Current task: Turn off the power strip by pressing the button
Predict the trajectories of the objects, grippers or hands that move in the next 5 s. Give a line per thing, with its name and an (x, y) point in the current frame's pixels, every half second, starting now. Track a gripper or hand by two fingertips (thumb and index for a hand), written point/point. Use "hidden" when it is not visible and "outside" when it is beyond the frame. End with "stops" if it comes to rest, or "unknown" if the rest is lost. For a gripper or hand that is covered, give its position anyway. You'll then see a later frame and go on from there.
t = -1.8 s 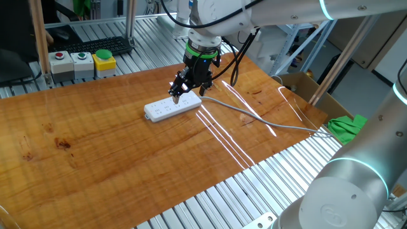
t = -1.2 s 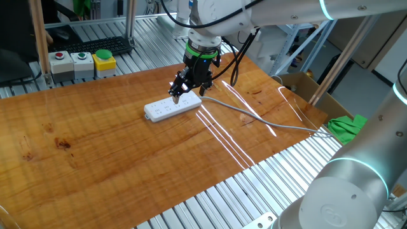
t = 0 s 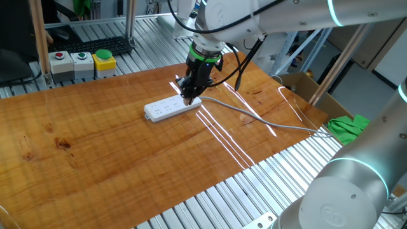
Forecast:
gripper: (184, 105)/(190, 103) (187, 104)/(187, 104) (188, 105)/(192, 104) (188, 104)/(196, 101) (188, 100)/(196, 97) (190, 96)/(198, 94) (191, 92)/(199, 89) stops

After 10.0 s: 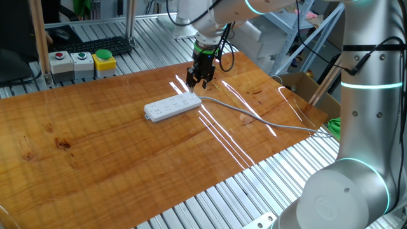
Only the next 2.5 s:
human hand: outside outside (84, 26)/(91, 27) (87, 27)/(95, 29) (71, 24)/(77, 24) (64, 28)/(69, 27)

